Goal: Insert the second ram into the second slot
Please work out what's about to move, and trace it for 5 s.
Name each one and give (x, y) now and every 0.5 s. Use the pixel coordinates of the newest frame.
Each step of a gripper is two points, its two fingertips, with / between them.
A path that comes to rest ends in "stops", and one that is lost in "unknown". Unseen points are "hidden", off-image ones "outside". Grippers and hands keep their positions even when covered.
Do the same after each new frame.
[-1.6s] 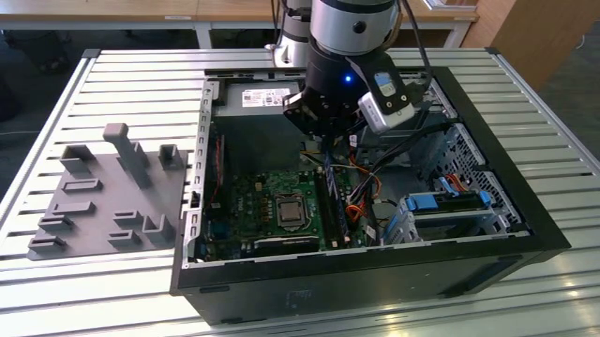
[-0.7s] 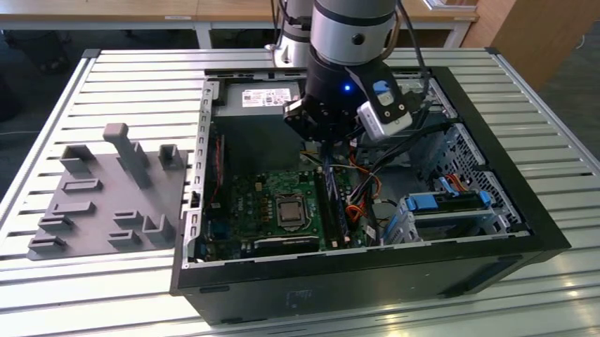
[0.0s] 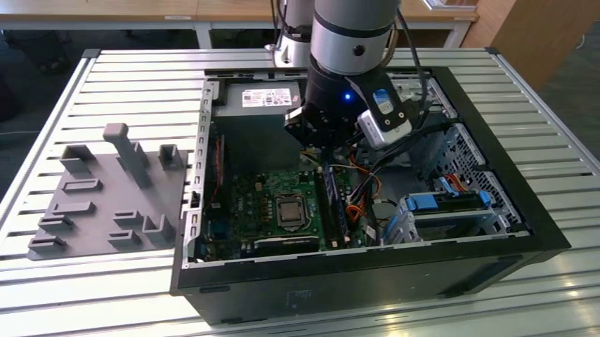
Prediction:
RAM stick: (328, 169) (328, 176) (328, 181) (328, 184) (327, 188) (327, 190) (327, 192) (327, 194) (328, 197) stops
gripper: (327, 160)/(325, 160) (327, 166)/(324, 166) (326, 170)/(324, 170) (326, 173)/(323, 173) (325, 176)/(323, 177) (326, 179)/(323, 179) (325, 181)/(323, 181) (325, 182)/(323, 183) (325, 184)/(322, 184) (325, 186)/(322, 186) (326, 190)/(323, 190)

